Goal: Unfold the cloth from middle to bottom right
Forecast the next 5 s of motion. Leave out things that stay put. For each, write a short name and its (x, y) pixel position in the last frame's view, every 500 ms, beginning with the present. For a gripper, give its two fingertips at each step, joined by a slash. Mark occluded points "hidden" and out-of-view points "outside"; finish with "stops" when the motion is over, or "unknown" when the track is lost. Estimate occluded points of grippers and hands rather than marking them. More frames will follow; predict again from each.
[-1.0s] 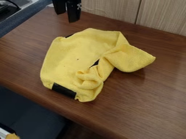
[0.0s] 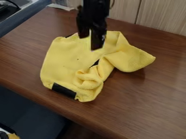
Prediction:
yellow cloth with black tape: (90, 62) (90, 62) (91, 62) (90, 62) (90, 62) (91, 62) (93, 65) (96, 68) (98, 71) (99, 73) (99, 73)
black robot gripper: (84, 37)/(97, 49) (89, 45)/(101, 58) (94, 52)/(104, 65) (97, 61)/(101, 66) (103, 59)/(106, 62) (111, 55)/(113, 58) (115, 65)/(118, 70) (118, 79)/(122, 86) (121, 92)/(126, 102) (122, 84)/(129, 99) (123, 60)/(133, 83)

